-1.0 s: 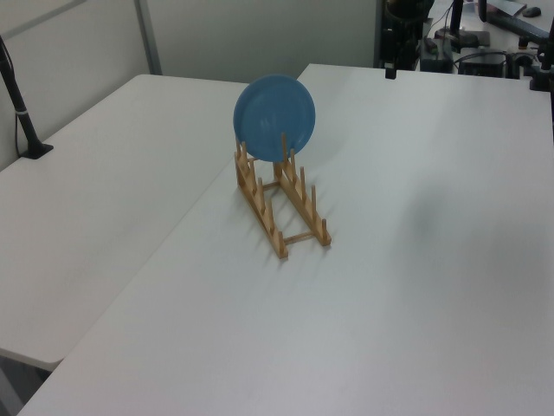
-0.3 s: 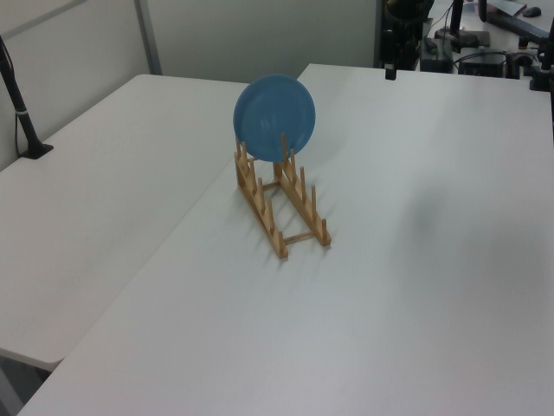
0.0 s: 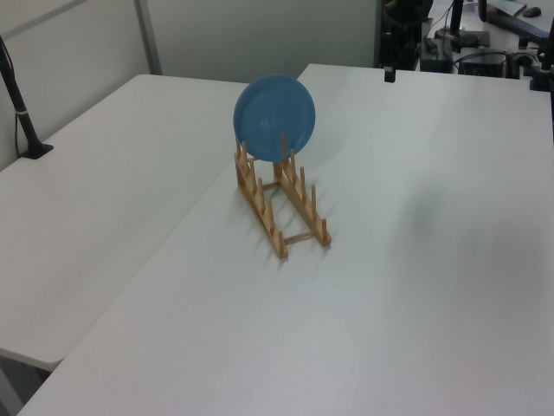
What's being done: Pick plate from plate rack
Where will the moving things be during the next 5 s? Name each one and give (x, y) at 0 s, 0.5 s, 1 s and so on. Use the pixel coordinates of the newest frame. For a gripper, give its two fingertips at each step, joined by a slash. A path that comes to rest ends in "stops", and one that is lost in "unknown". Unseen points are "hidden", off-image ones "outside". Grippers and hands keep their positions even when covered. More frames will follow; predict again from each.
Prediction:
blue plate: (274, 118) (274, 118) (274, 118) (274, 118) (274, 118) (274, 118) (274, 118) (270, 116) (267, 115) (264, 101) (262, 50)
gripper: (407, 67)/(390, 82) (404, 68)/(387, 82) (372, 52)/(354, 64) (330, 41)/(314, 59) (304, 54)/(294, 78) (298, 69)/(289, 93) (293, 75)/(285, 94) (289, 78)/(286, 84) (288, 79)/(287, 82) (286, 67)/(285, 69) (294, 23)/(292, 25)

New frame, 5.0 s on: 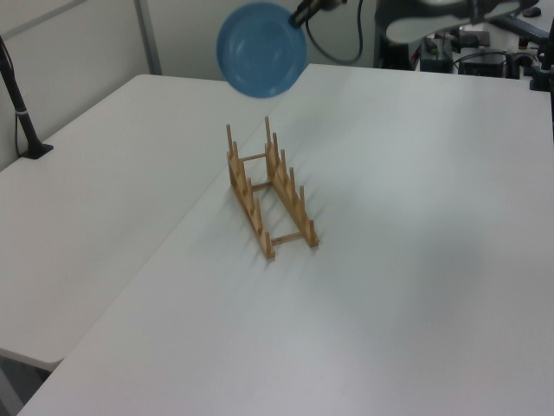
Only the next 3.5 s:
blue plate: (261, 50) (299, 52) (356, 87) (374, 129) (373, 160) (381, 172) stops
gripper: (293, 24)/(292, 26) (327, 18)/(325, 18) (382, 67)/(381, 67) (390, 109)/(389, 110) (383, 137)/(382, 138) (390, 152)/(390, 153) (397, 145)/(393, 156) (389, 101)/(379, 116)

